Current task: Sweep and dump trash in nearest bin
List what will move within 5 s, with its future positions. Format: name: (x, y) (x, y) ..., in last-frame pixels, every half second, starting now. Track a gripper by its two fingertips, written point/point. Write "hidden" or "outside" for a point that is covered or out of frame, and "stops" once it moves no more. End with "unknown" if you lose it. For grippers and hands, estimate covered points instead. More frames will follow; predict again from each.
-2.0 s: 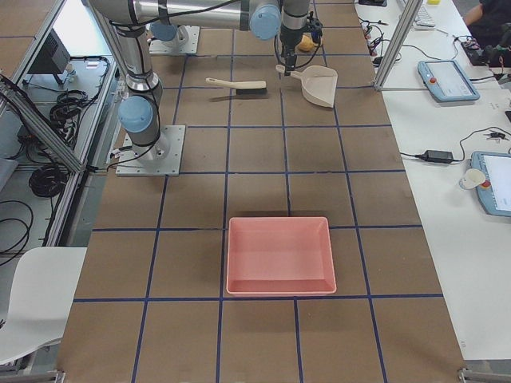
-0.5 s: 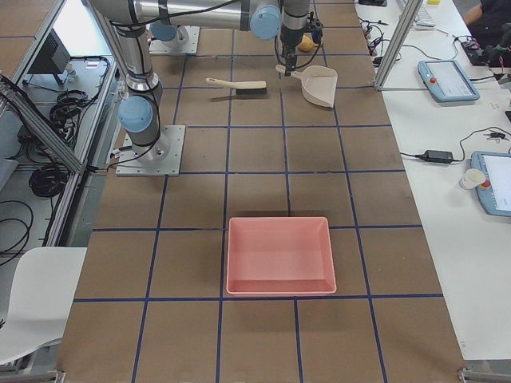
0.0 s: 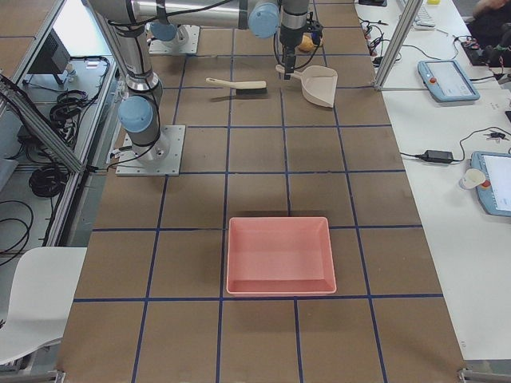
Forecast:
robot's left gripper: outside outside outside outside (272, 11)/(271, 21) (288, 35)/(286, 46) (292, 50)/(291, 61) (289, 60)/(288, 72) (286, 67)/(285, 78) (285, 70)/(284, 78) (285, 73)/(284, 77)
robot's right gripper: (285, 63)/(287, 78) (286, 63)/(287, 78) (284, 61)/(286, 77) (276, 57)/(278, 73) (256, 58)/(258, 73) (239, 63)/(241, 78) (230, 69)/(233, 83) (224, 73)/(225, 87) (219, 76)/(221, 91) stops

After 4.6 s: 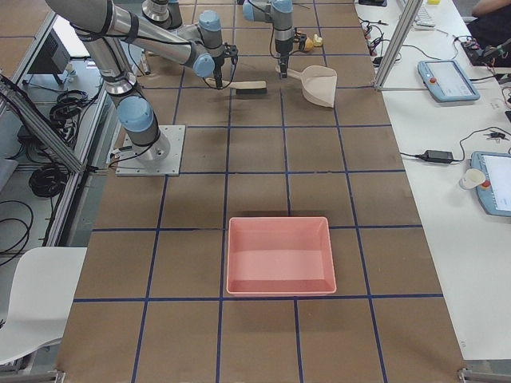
beige hand brush with black bristles: (242, 85) (242, 85) (243, 85) (244, 85) (248, 82) (252, 79) (257, 75) (257, 76) (252, 80) (251, 83) (251, 86)
beige dustpan: (316, 84) (320, 77) (323, 70) (326, 63) (319, 36) (310, 16) (302, 8) (295, 5) (290, 8) (289, 12) (288, 15)
robot's left gripper: (285, 71)/(284, 78) (285, 73)/(284, 77) (288, 70)/(287, 74) (294, 52)/(293, 56) (291, 21)/(289, 24) outside outside outside outside outside outside
robot's right gripper: (218, 75)/(220, 89) (217, 77)/(219, 91) (217, 82)/(218, 92) (219, 84)/(219, 88) (224, 79)/(224, 84) (230, 72)/(231, 77) (240, 63)/(240, 67) (233, 71)/(234, 76) (228, 77)/(228, 80) (226, 76)/(226, 83) (226, 75)/(226, 85)

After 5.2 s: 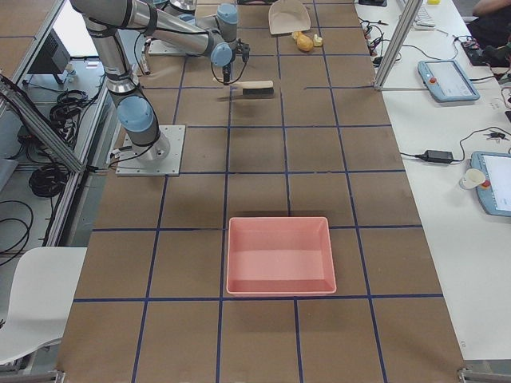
beige hand brush with black bristles: (251, 87) (250, 87) (250, 87) (255, 84) (271, 72) (287, 61) (302, 57) (309, 53) (308, 50) (305, 48) (302, 47)
beige dustpan: (288, 16) (289, 17) (289, 17) (290, 18) (292, 18) (293, 19) (295, 22) (297, 24) stops
robot's left gripper: outside outside outside outside outside outside stops
robot's right gripper: (226, 75)/(226, 85) (227, 77)/(227, 87) (226, 80)/(225, 89) (226, 83)/(226, 87) (238, 73)/(238, 77) (263, 59)/(263, 63) (283, 50)/(283, 54) (286, 50)/(286, 53) (285, 45)/(285, 49) (284, 47)/(284, 50) (280, 44)/(280, 47)

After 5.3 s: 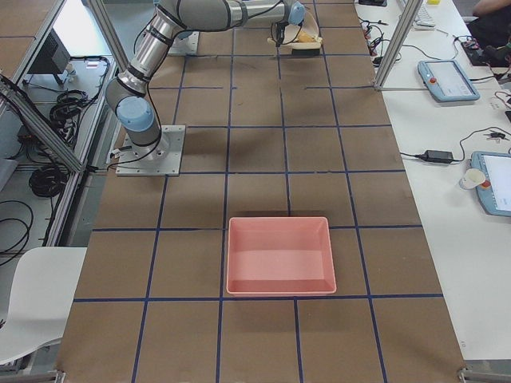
beige hand brush with black bristles: (299, 46) (294, 38) (288, 30) (288, 28) (294, 30) (304, 35) (311, 41) (311, 45) (301, 41) (294, 35) (290, 29)
round orange bread roll: (305, 38) (300, 34) (295, 30) (293, 32) (294, 37) (294, 42) (293, 43) (293, 41) (291, 33) (289, 29) (289, 27)
small yellow food piece: (300, 34) (299, 28) (298, 23) (297, 20) (298, 21) (298, 22) hidden hidden (299, 23) hidden hidden
robot's right gripper: (278, 43)/(278, 47) (272, 36)/(273, 39) (265, 26)/(265, 30) (264, 23)/(264, 27) (273, 27)/(273, 31) (281, 33)/(282, 37) (290, 41)/(290, 44) (290, 45)/(290, 49) (279, 41)/(279, 45) (266, 34)/(266, 38) (262, 24)/(261, 28)

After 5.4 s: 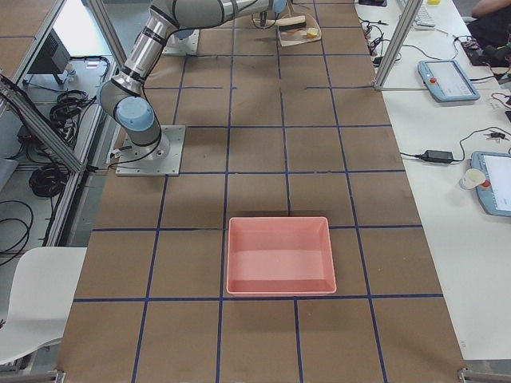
beige hand brush with black bristles: (286, 23) (292, 24) (298, 25) (303, 31) (296, 41) (277, 55) (258, 68) (250, 74) (247, 77) stops
robot's left gripper: (289, 7)/(284, 8) (289, 8)/(284, 9) (289, 10)/(284, 11) (289, 9)/(284, 10) (285, 3)/(281, 4) outside outside outside outside stops
robot's right gripper: (262, 23)/(262, 27) (266, 24)/(266, 28) (274, 24)/(274, 28) (283, 29)/(283, 33) (268, 40)/(268, 43) (242, 54)/(241, 57) (228, 64)/(228, 68) (225, 70)/(224, 73) (222, 72)/(222, 76) stops

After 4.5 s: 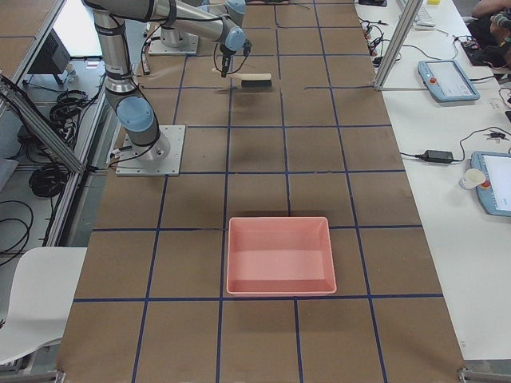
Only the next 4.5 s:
robot's right gripper: (224, 74)/(223, 78) (225, 75)/(224, 78) (225, 76)/(224, 79) (224, 76)/(223, 80) (224, 75)/(224, 79) (223, 76)/(223, 79) (223, 76)/(223, 80) (226, 72)/(225, 81) (235, 64)/(234, 75) (251, 53)/(250, 66)

